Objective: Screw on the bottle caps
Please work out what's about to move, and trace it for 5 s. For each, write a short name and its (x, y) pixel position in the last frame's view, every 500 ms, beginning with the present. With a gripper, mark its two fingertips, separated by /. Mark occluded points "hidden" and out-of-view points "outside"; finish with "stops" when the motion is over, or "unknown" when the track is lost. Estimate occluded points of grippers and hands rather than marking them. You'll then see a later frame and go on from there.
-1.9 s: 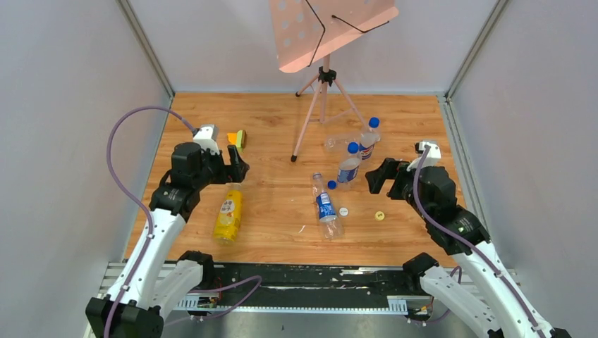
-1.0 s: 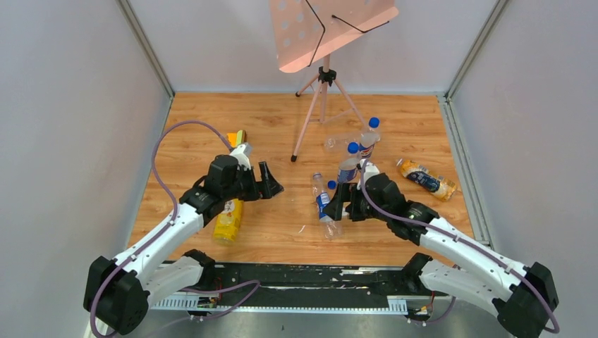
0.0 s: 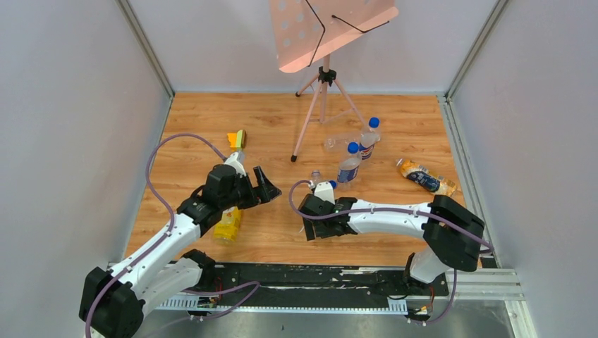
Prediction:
clear Pepsi bottle with blue label: (322, 204) (308, 190) (294, 179) (285, 181) (283, 181) (280, 182) (268, 182) (255, 181) (241, 180) (239, 181) (247, 184)
robot's left gripper: (260, 198)/(280, 191) (269, 196)/(285, 188) (280, 187)/(295, 180) (280, 180)/(294, 170) (281, 178)/(292, 169) (276, 177)/(290, 171) (259, 171)/(277, 170) (251, 169)/(269, 172) (239, 165)/(259, 173) stops
robot's right gripper: (312, 233)/(334, 228) (303, 223)/(322, 218) (290, 214)/(308, 206) (285, 219)/(301, 210) (283, 220)/(299, 210) (280, 223)/(300, 210) (287, 220)/(311, 206) (300, 199)/(326, 191) (307, 194)/(327, 189) (317, 187)/(329, 184) (323, 185)/(330, 183)

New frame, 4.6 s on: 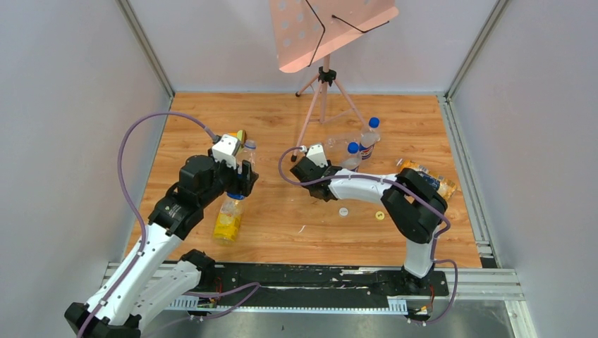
clear Pepsi bottle with blue label: (239, 181) (250, 185) (260, 189) (264, 196) (266, 203) (273, 205) stops
robot's left gripper: (236, 166)/(257, 174) (239, 169)/(259, 176) (255, 179)/(274, 182) (262, 195)/(281, 195) (261, 198)/(283, 198) (257, 189)/(281, 189) (277, 170)/(298, 170) (301, 167)/(315, 167) (313, 167)/(325, 166) (332, 164)/(341, 164) (339, 162)/(349, 162)
robot's right gripper: (319, 186)/(330, 183) (324, 185)/(328, 184) (319, 195)/(320, 195) (318, 205)/(324, 203) (351, 195)/(366, 197) (362, 185)/(375, 190) (361, 186)/(376, 192) (365, 182)/(382, 190) stops

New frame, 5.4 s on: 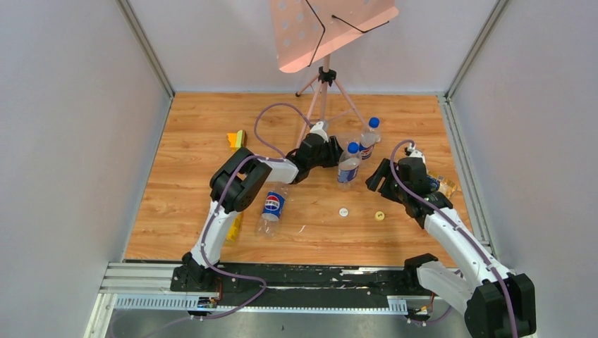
robot's left gripper: (339, 157)/(349, 156) (338, 157)/(341, 156) (336, 158)/(343, 156) (336, 155)/(346, 152) (339, 154)/(343, 153) (329, 163)/(331, 162) (315, 176)/(318, 177) (296, 205)/(298, 207) (302, 210)/(304, 213) (306, 210)/(320, 226) (294, 200)/(317, 217)
robot's right gripper: (368, 181)/(384, 189) (367, 182)/(383, 190) (366, 183)/(382, 191) (366, 182)/(382, 190) (365, 182)/(382, 190) (366, 180)/(383, 188) (375, 177)/(392, 184) (381, 179)/(398, 187) stops

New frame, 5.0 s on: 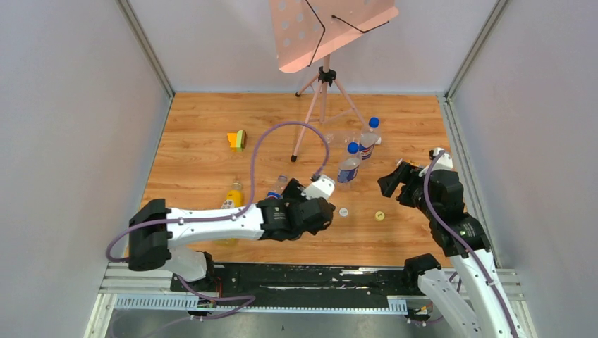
clear Pepsi bottle with blue label: (273, 205) (272, 206) (271, 206) (268, 208) (263, 198) (247, 183) (234, 183) (237, 186) (239, 188) (244, 189) (264, 192)
robot's left gripper: (290, 198)/(314, 214) (258, 192)/(282, 202) (263, 194)/(283, 206) (261, 197)/(277, 204) (258, 190)/(274, 195) (240, 173)/(257, 180) (229, 174)/(247, 184) (234, 178)/(250, 189) (236, 179)/(252, 191) (240, 181)/(255, 192) (261, 183)/(274, 196)
robot's right gripper: (380, 180)/(401, 187) (364, 183)/(386, 186) (356, 187)/(377, 187) (340, 201)/(361, 196) (329, 204)/(350, 197) (310, 209)/(331, 199) (297, 213)/(315, 203) (298, 221)/(311, 212) (299, 222)/(308, 215) (306, 224)/(313, 219) (319, 196)/(326, 193)

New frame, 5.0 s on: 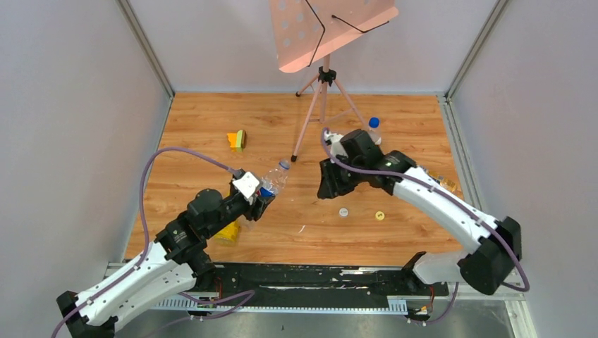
clear Pepsi bottle with blue label: (265, 192) (285, 185) (289, 185) (290, 186) (287, 190) (285, 193) (284, 197) (285, 198) (283, 196) (281, 190) (279, 186)
blue bottle cap: hidden (335, 169) (328, 166) (324, 167) (322, 173) (320, 179) (320, 181) (320, 180) (319, 178) (315, 173) (314, 170)
robot's left gripper: (262, 183)/(275, 196) (284, 174)/(290, 190) (293, 174)/(296, 191) (294, 174)/(296, 192) (293, 177)/(292, 194) (290, 184)/(289, 200) (292, 191)/(290, 206) (293, 193)/(291, 207) (289, 189)/(290, 204) (286, 179)/(289, 197) (284, 173)/(289, 192)
robot's right gripper: (319, 195)/(326, 192) (334, 172)/(338, 168) (330, 163)/(334, 158) (324, 167)/(326, 163) (324, 172)/(325, 167) (321, 180)/(322, 174) (321, 185)/(321, 177) (321, 186)/(320, 178) (319, 183)/(318, 175) (315, 174)/(317, 169) (313, 169)/(318, 169)

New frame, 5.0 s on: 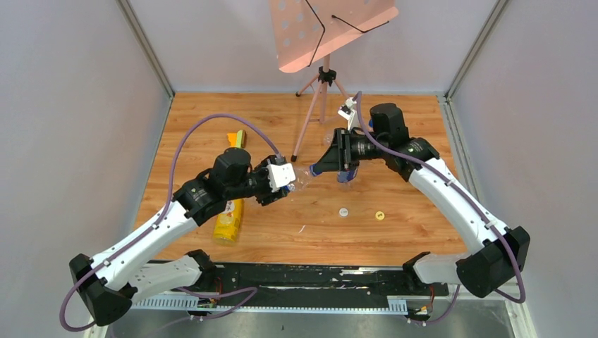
clear Pepsi bottle with blue label: (279, 186) (279, 183) (283, 184) (285, 196) (294, 199) (298, 201) (299, 200) (299, 199) (288, 188) (285, 178) (297, 187)
blue bottle cap: (314, 170) (315, 172) (318, 174) (315, 181) (324, 187) (328, 190) (329, 190) (330, 190) (320, 174) (317, 166) (327, 176)
robot's left gripper: (284, 173)/(289, 192) (283, 172)/(290, 189) (287, 174)/(295, 191) (284, 188)/(291, 204) (300, 190)/(300, 207) (302, 194)/(299, 212) (302, 194)/(299, 212) (302, 190)/(299, 208) (291, 177)/(294, 196) (286, 166)/(291, 185) (297, 176)/(300, 195)
robot's right gripper: (313, 169)/(318, 169) (313, 169)/(318, 174) (309, 161)/(321, 172) (319, 152)/(333, 149) (335, 199)/(337, 173) (332, 198)/(329, 180) (332, 199)/(329, 183) (332, 196)/(330, 184) (321, 177)/(323, 170) (316, 164)/(322, 165) (338, 186)/(345, 167)

